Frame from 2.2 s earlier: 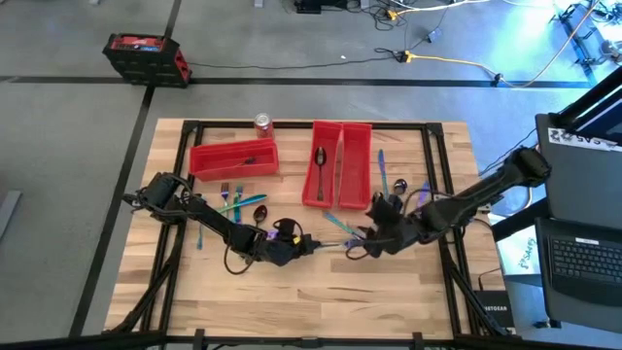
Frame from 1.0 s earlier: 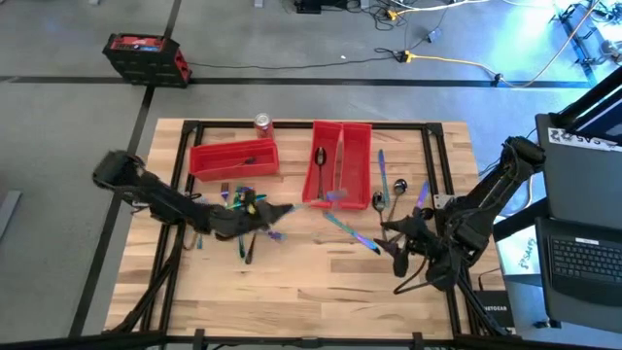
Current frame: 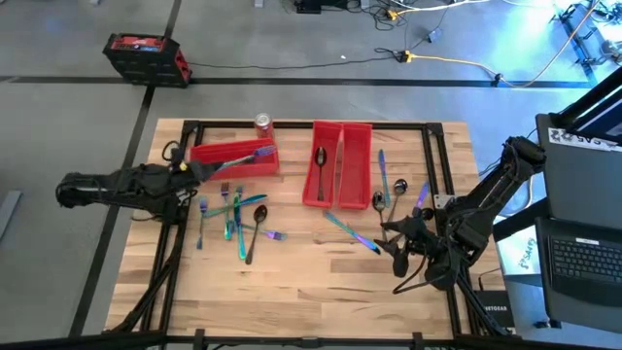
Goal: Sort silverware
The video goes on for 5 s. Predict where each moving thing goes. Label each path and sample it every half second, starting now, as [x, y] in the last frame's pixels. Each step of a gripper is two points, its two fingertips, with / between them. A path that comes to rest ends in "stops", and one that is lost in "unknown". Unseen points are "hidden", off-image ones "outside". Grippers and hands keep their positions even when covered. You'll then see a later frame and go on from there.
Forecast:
iridescent fork: [246, 158] [227, 157] [237, 154] [237, 152] [236, 153] [237, 156] [238, 157] [239, 162] stops
robot's left gripper: [223, 162]/[223, 162] [209, 159]/[209, 159] [222, 154]/[222, 154] [224, 148]/[224, 148] [222, 152]/[222, 152] [227, 153]/[227, 153] [225, 155]/[227, 154] [213, 160]/[217, 159] [213, 154]/[217, 154] [249, 159]/[249, 162] [274, 214]/[273, 216]
robot's right gripper: [374, 240]/[380, 226] [370, 232]/[377, 219] [370, 232]/[377, 219] [371, 232]/[378, 218] [371, 231]/[378, 218] [372, 231]/[379, 218] [372, 231]/[379, 218] [373, 231]/[380, 218] [373, 231]/[380, 218] [372, 232]/[379, 218] [361, 231]/[369, 218]

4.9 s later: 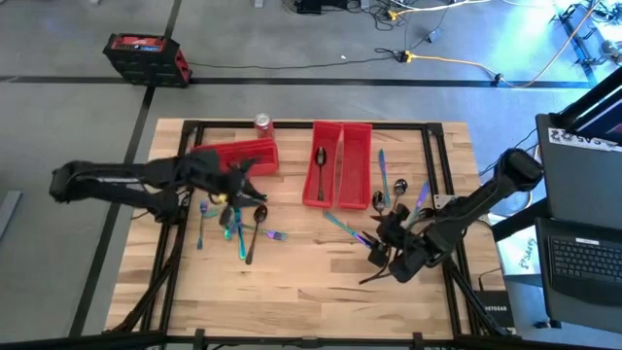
iridescent knife: [352, 232] [352, 232] [352, 232] [352, 232] [352, 232] [352, 232] [352, 233] [351, 234] [350, 235] [348, 238] [345, 245]
robot's left gripper: [268, 203]/[267, 206] [299, 227]/[299, 227] [306, 232]/[306, 232] stops
robot's right gripper: [363, 232]/[370, 218] [354, 238]/[361, 225] [343, 234]/[352, 223] [342, 234]/[350, 222] [345, 234]/[353, 223] [341, 237]/[349, 226] [343, 237]/[348, 230] [345, 236]/[348, 231] [345, 235]/[347, 232] [342, 239]/[343, 237] [337, 254]/[337, 252]

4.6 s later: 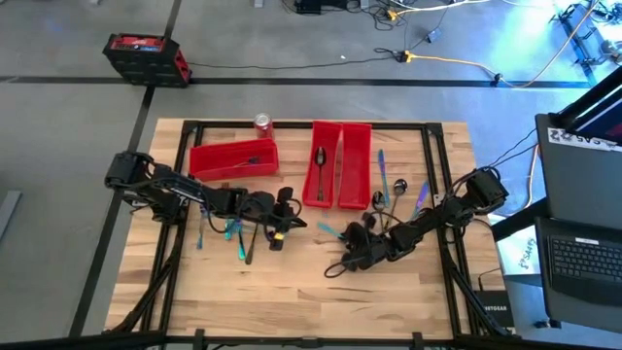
iridescent knife: [347, 239] [345, 246] [342, 253] [342, 255] [345, 253] [347, 250] stops
robot's left gripper: [307, 225]/[307, 225] [304, 233]/[304, 233] [302, 239]/[302, 239] [303, 236]/[303, 236] [299, 241]/[299, 241] [307, 246]/[307, 246] [315, 246]/[315, 246] [318, 242]/[318, 242] [317, 245]/[317, 245] [318, 243]/[320, 247] [314, 240]/[320, 252]
robot's right gripper: [341, 241]/[342, 239] [336, 257]/[337, 255] [337, 261]/[337, 259] [338, 263]/[338, 261] [342, 255]/[342, 253] [342, 249]/[341, 247] stops

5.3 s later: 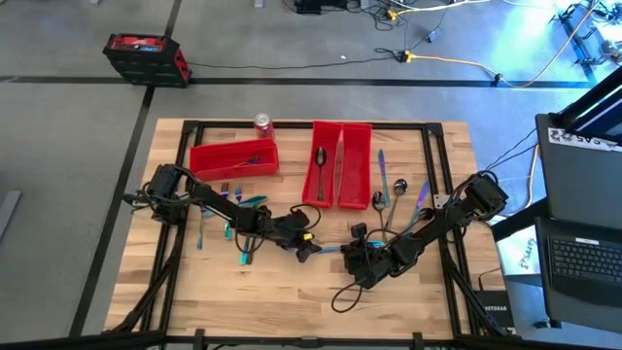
robot's left gripper: [315, 239]/[321, 250] [314, 241]/[321, 251] [323, 248]/[330, 259] [322, 254]/[327, 266] [321, 257]/[325, 268] [322, 255]/[325, 265] [322, 253]/[325, 259] stops
robot's right gripper: [341, 248]/[341, 247] [341, 248]/[341, 247] [341, 248]/[341, 248] [341, 248]/[341, 248] [341, 248]/[341, 247] [341, 248]/[341, 247] [341, 248]/[341, 247] [340, 248]/[340, 248] [340, 248]/[340, 247] [337, 252]/[337, 252] [333, 261]/[333, 260]

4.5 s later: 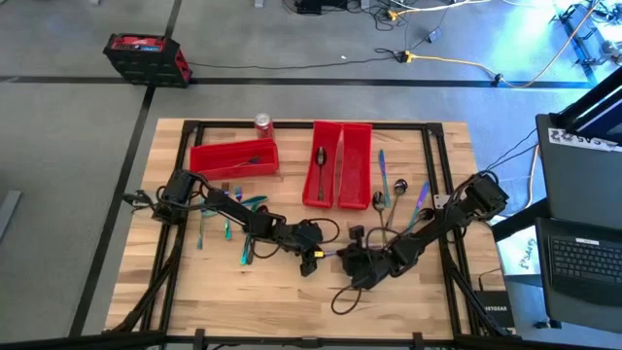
robot's right gripper: [337, 252]/[337, 252] [333, 261]/[333, 260] [334, 265]/[334, 264] [337, 268]/[336, 260] [340, 256]/[340, 246] [342, 253]/[342, 251] stops

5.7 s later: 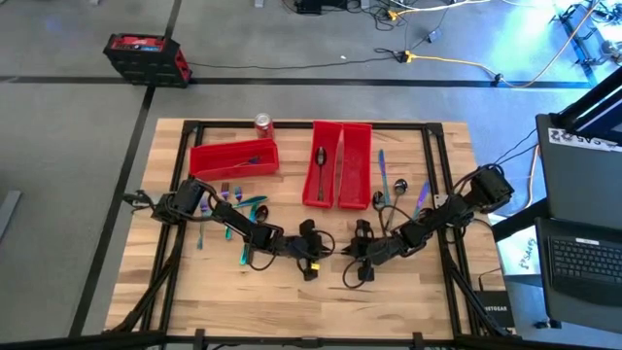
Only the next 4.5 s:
iridescent knife: [348, 252] [347, 247] [347, 241] [351, 211] [354, 175] [357, 142] [359, 131] [359, 151] [352, 159] [350, 163]
robot's left gripper: [329, 251]/[329, 251] [330, 250]/[330, 250] [334, 246]/[334, 246] [337, 222]/[337, 222] [335, 186]/[335, 186] [344, 160]/[344, 160] [349, 142]/[349, 142] [352, 161]/[352, 161] [345, 167]/[345, 167] [348, 171]/[348, 171]
robot's right gripper: [342, 253]/[342, 253] [338, 253]/[338, 244] [343, 235]/[343, 223] [362, 225]/[362, 211] [375, 229]/[375, 214] [388, 232]/[386, 216] [387, 227]/[387, 212] [388, 218]/[389, 203] stops

